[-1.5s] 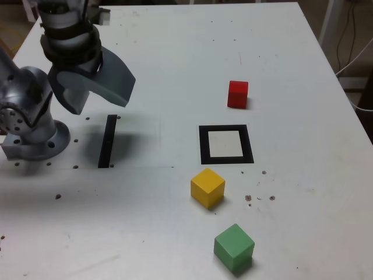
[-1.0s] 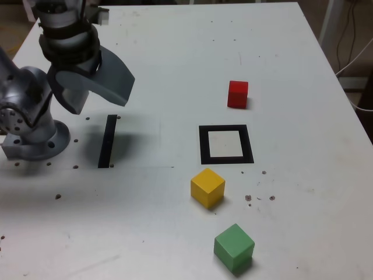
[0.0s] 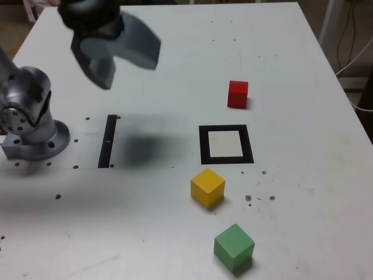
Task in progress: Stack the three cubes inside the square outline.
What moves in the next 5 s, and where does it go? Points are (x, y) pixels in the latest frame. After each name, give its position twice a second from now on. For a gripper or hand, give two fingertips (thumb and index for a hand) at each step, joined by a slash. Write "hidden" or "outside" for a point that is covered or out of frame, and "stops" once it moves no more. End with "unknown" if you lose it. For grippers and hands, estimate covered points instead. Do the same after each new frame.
red cube: (238, 94) (238, 94) (238, 94) (238, 94) (238, 94) (238, 94) (238, 94) (238, 94) (236, 95) (235, 100) (235, 107)
gripper: (166, 78)/(113, 79) (202, 67)/(147, 67) (239, 70)/(183, 66) (264, 73)/(214, 65) (262, 90)/(216, 81) (264, 99)/(222, 89) (260, 108)/(223, 99) (249, 103)/(228, 98) (239, 104)/(228, 102) (234, 103)/(226, 101) (236, 92)/(226, 91)

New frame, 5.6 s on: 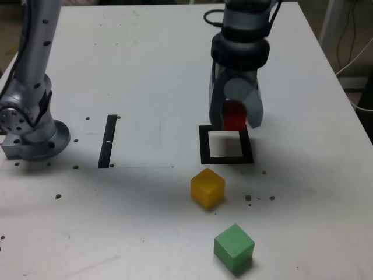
red cube: (235, 116) (225, 128) (225, 133) stops
gripper: (235, 125)/(224, 124) (225, 137)/(214, 136) (229, 144)/(215, 143) (252, 144)/(216, 141) (262, 142)/(212, 137) (251, 121)/(196, 119) (246, 148)/(188, 154) (244, 161)/(191, 175) (234, 188)/(188, 198) (223, 189)/(191, 198) (211, 191)/(196, 196)

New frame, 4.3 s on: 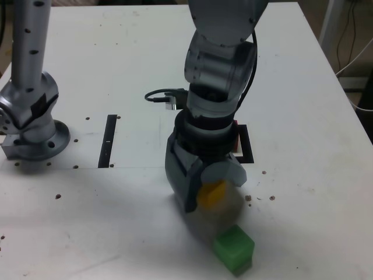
yellow cube: (207, 188) (207, 185) (207, 182) (208, 175) (216, 152) (216, 123) (219, 108) (224, 113) (229, 115) (230, 115) (229, 118)
gripper: (227, 189)/(188, 199) (218, 189)/(194, 196) (205, 192)/(198, 195) (204, 176)/(197, 178) (211, 154)/(205, 155) (215, 113)/(209, 113) (214, 112)/(208, 112) (221, 112)/(215, 112) (226, 118)/(220, 118) (229, 118)/(222, 117) (226, 122)/(220, 122)

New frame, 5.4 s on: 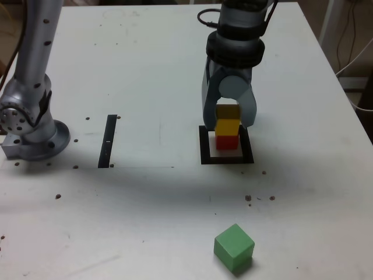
gripper: (233, 125)/(218, 123) (238, 123)/(218, 122) (246, 124)/(218, 122) (267, 121)/(216, 117) (260, 118)/(209, 114) (228, 134)/(171, 128) (218, 170)/(151, 163) (220, 215)/(148, 217) (252, 236)/(187, 253) (256, 237)/(200, 254) (258, 241)/(211, 254)

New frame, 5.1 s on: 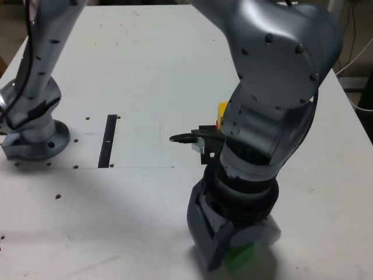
green cube: (234, 247) (234, 247) (231, 247) (226, 240) (212, 210) (206, 161) (221, 114) (233, 90) (236, 89) (235, 93) (234, 95)
human hand: outside outside outside outside outside outside outside outside (6, 60)/(8, 67) (13, 61)/(13, 68) (17, 62)/(17, 69)
gripper: (257, 240)/(211, 253) (252, 240)/(213, 250) (251, 252)/(217, 260) (236, 248)/(212, 253) (226, 224)/(200, 225) (218, 166)/(193, 165) (227, 120)/(209, 119) (236, 96)/(221, 95) (240, 97)/(225, 96) (237, 103)/(223, 101) (237, 104)/(222, 102)

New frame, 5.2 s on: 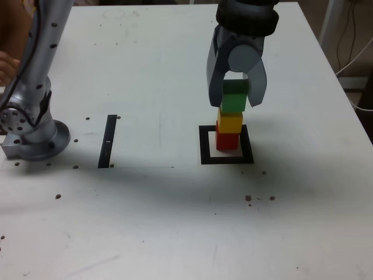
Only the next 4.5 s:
gripper: (237, 105)/(222, 102) (236, 102)/(221, 100) (234, 104)/(219, 101) (236, 106)/(221, 104) (268, 110)/(221, 102) (273, 110)/(221, 102) (265, 95)/(209, 87) (226, 85)/(167, 75) (175, 101)/(120, 89) (152, 111)/(100, 98)

